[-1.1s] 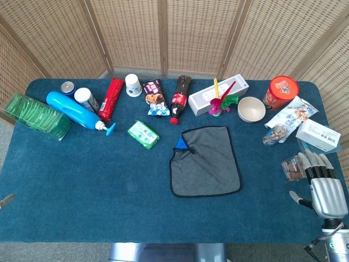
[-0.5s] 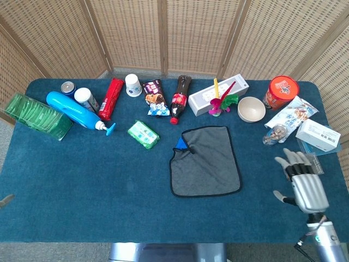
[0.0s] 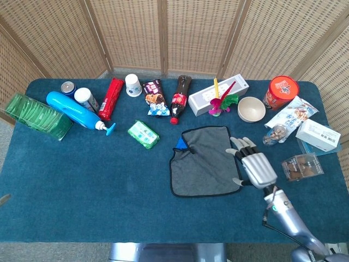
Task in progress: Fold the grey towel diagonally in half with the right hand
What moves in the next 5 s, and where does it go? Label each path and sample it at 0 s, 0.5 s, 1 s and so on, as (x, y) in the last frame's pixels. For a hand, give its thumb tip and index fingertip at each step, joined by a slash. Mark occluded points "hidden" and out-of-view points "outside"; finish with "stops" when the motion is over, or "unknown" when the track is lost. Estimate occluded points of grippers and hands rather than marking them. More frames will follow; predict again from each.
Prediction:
grey towel with blue underside: (205, 163) (205, 163) (205, 163) (205, 163) (205, 163) (205, 163) (206, 164) (208, 166) (209, 168) (211, 170) (212, 171)
left robot hand: (10, 195)/(0, 152) (10, 192)/(0, 150) (8, 189)/(0, 148) (5, 188)/(0, 147) (5, 188)/(0, 147) (5, 188)/(0, 147) (7, 189)/(0, 147) (9, 189)/(0, 147) (12, 189)/(0, 146) (13, 189)/(0, 146) (15, 189)/(0, 146)
right robot hand: (234, 179)/(227, 150) (204, 171)/(195, 147) (196, 164)/(187, 143) (190, 159)/(183, 139) (186, 156)/(184, 145) (185, 153)/(188, 151) (192, 157)/(195, 155) (199, 165)/(202, 163) (204, 177)/(207, 177) (212, 184)/(216, 185) (220, 189)/(223, 189)

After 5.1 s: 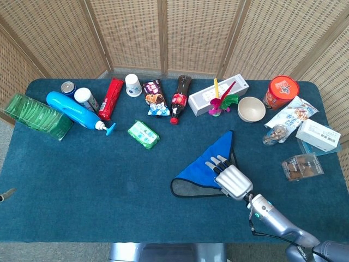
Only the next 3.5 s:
left robot hand: (16, 189)/(0, 146) (17, 189)/(2, 146) (19, 190)/(4, 146) (20, 190)/(6, 146) (21, 190)/(6, 146) (21, 191)/(7, 146) (22, 191)/(8, 146) (23, 191)/(11, 146)
right robot hand: (222, 190)/(225, 190) (226, 190)/(226, 188) (231, 188)/(229, 184) (237, 186)/(235, 182) (245, 190)/(234, 176) (252, 191)/(239, 170) (253, 183)/(245, 156) (263, 180)/(257, 146)

